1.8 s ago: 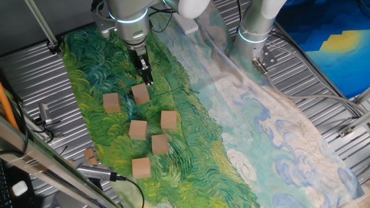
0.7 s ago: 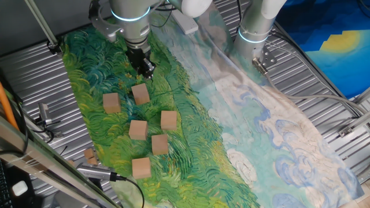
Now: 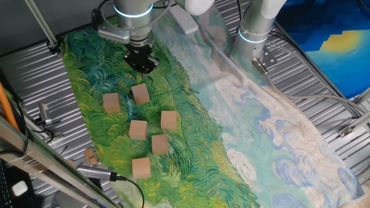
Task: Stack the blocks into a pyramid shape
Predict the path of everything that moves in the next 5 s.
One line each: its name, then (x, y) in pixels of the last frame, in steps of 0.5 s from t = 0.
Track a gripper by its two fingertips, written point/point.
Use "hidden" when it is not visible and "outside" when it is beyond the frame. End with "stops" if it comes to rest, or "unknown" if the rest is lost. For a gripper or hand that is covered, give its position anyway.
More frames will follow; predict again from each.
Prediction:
gripper: (143, 76)/(143, 76) (144, 76)/(144, 76) (143, 76)/(143, 76) (142, 76)/(142, 76) (133, 81)/(133, 81) (128, 84)/(128, 84) (125, 87)/(125, 87) (128, 89)/(122, 89) (136, 91)/(119, 93) (148, 91)/(123, 93) (148, 94)/(126, 96)

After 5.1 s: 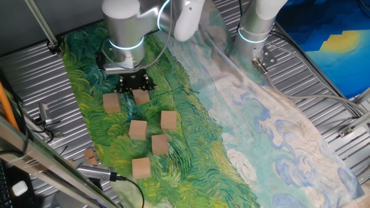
gripper: (149, 93)/(125, 96) (151, 92)/(128, 94) (152, 92)/(133, 95) (152, 91)/(133, 94) (152, 91)/(133, 94) (152, 91)/(133, 95) (152, 92)/(133, 95) (160, 91)/(137, 97) (154, 90)/(132, 96) stops

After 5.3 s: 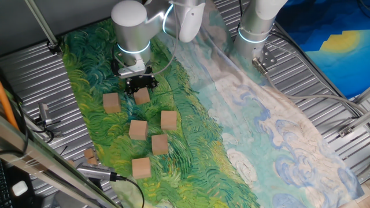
wooden cube: (141, 94) (143, 94) (144, 90) stops
gripper: (152, 91)/(134, 96) (150, 91)/(135, 95) (148, 89)/(136, 93) (149, 81)/(137, 87) (149, 82)/(138, 87) stops

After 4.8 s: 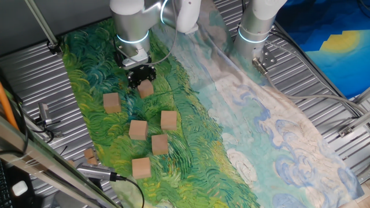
gripper: (150, 85)/(138, 90) (150, 84)/(138, 90) (151, 79)/(135, 87) (153, 74)/(135, 81) (154, 80)/(140, 84) (153, 93)/(150, 93) (157, 97)/(157, 97) stops

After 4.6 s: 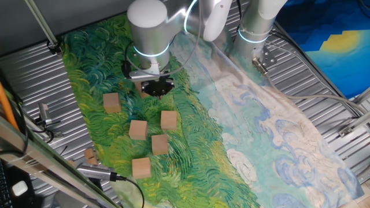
gripper: (160, 98)/(160, 98) (161, 100)/(161, 100) (172, 106)/(171, 106) (179, 115)/(173, 115) (182, 115)/(163, 117) (183, 113)/(158, 115) (182, 114)/(158, 116) (182, 116)/(158, 117) (181, 117)/(160, 118) (176, 118)/(162, 118) (175, 116)/(161, 117)

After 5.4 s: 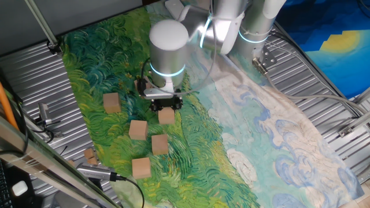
wooden cube: (166, 115) (163, 107) (161, 98) (160, 97) (161, 97) (160, 97) (160, 97) (159, 98) (156, 97) (153, 99) (151, 98)
gripper: (173, 111)/(159, 112) (169, 101)/(155, 104) (167, 93)/(153, 97) (166, 92)/(153, 96) (166, 93)/(153, 97) (166, 93)/(152, 97) (167, 93)/(153, 96) (167, 94)/(152, 95) (160, 95)/(146, 97) (159, 94)/(145, 97) (157, 93)/(143, 97)

